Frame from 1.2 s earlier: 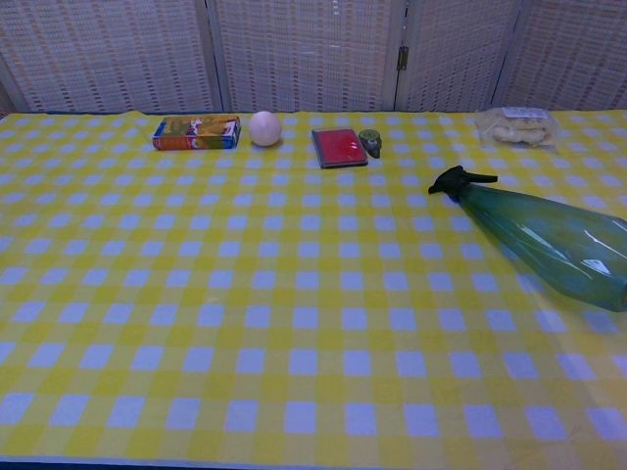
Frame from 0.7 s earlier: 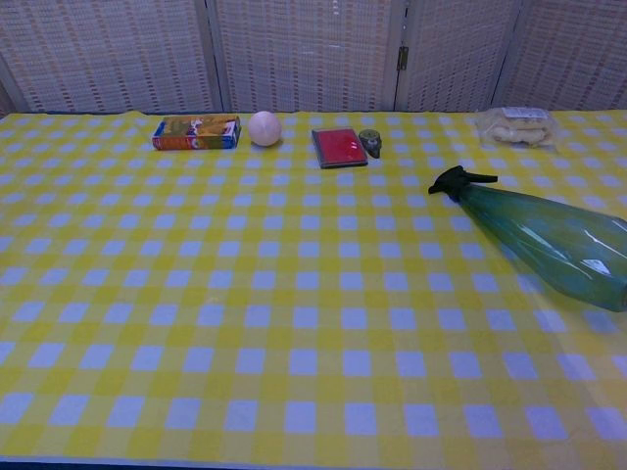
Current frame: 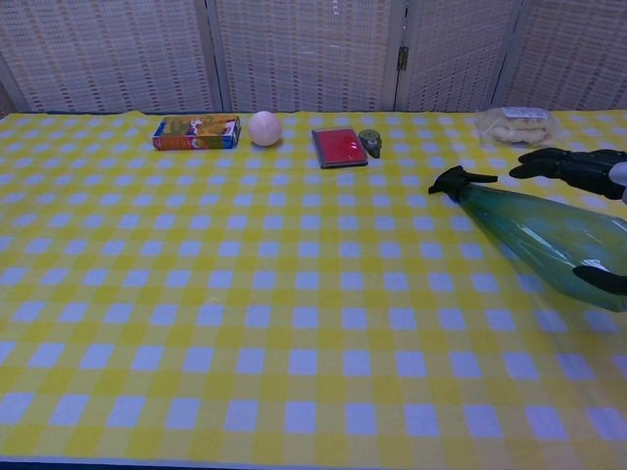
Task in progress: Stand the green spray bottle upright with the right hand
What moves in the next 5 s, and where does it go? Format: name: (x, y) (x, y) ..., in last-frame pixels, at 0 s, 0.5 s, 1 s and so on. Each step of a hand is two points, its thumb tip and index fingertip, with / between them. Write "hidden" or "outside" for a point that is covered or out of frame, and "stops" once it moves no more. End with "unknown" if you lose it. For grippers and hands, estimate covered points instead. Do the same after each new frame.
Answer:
green spray bottle: (551, 240) (553, 231) (558, 212) (562, 195) (562, 200) (562, 202) (562, 202) (563, 204) (563, 204) (551, 183) (528, 153)
right hand: (574, 270)/(509, 174) (549, 278)/(495, 199) (573, 263)/(523, 192) (598, 228)/(557, 158) (624, 202)/(599, 130) (607, 174)/(574, 110) (530, 193)/(505, 142) (515, 211)/(491, 161) (513, 208)/(495, 168) (497, 166)/(488, 134) (487, 117)/(484, 76)

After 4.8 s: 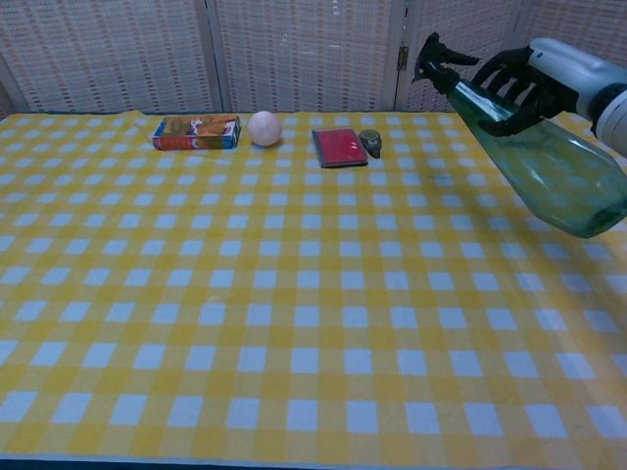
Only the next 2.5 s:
green spray bottle: (536, 153) (517, 153) (531, 172) (568, 182) (579, 186) (580, 186)
right hand: (478, 123)/(473, 84) (501, 108)/(500, 63) (526, 147)/(528, 91) (593, 163)/(610, 107) outside outside

